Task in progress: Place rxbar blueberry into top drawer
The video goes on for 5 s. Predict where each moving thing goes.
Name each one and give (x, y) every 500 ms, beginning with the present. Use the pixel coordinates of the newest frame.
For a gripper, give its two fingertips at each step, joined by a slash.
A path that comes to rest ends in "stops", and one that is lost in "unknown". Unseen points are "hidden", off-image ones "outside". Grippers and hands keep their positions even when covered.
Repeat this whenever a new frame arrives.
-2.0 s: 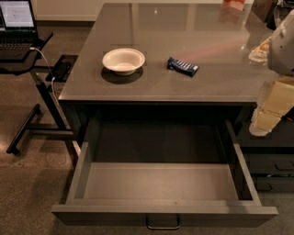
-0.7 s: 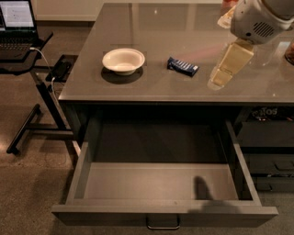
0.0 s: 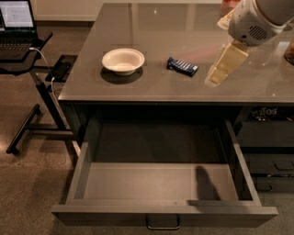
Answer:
robot gripper: (209, 84)/(218, 24) (201, 81)/(214, 30) (193, 77)/(209, 36) (187, 77)/(203, 44) (182, 77)/(199, 48) (177, 76)/(194, 50) (174, 77)/(190, 53) (173, 74)/(184, 59) (175, 72)/(180, 64) stops

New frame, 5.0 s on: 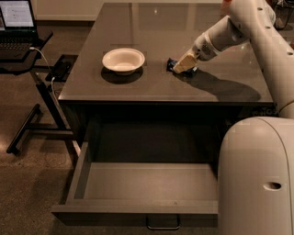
blue rxbar snack bar: (182, 68) (188, 67) (194, 67) (202, 78) (211, 97) (214, 121) (213, 134) (207, 135) (205, 138) (197, 149) (189, 161)
robot gripper: (176, 71)/(179, 65) (181, 70)/(184, 64) (187, 70)/(190, 63) (195, 82)/(197, 74) (204, 102)/(205, 93) (207, 126)/(209, 116) (206, 138)/(208, 129) (200, 139)/(202, 130) (197, 140)/(199, 132) (190, 152)/(192, 144) (183, 164)/(185, 156)

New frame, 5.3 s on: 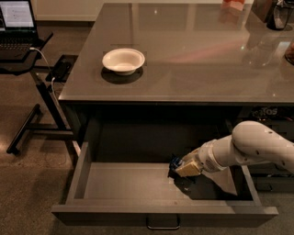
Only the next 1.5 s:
robot gripper: (178, 173)/(181, 164) (178, 172)/(181, 164) (177, 178)/(188, 155) (176, 185)/(196, 147)

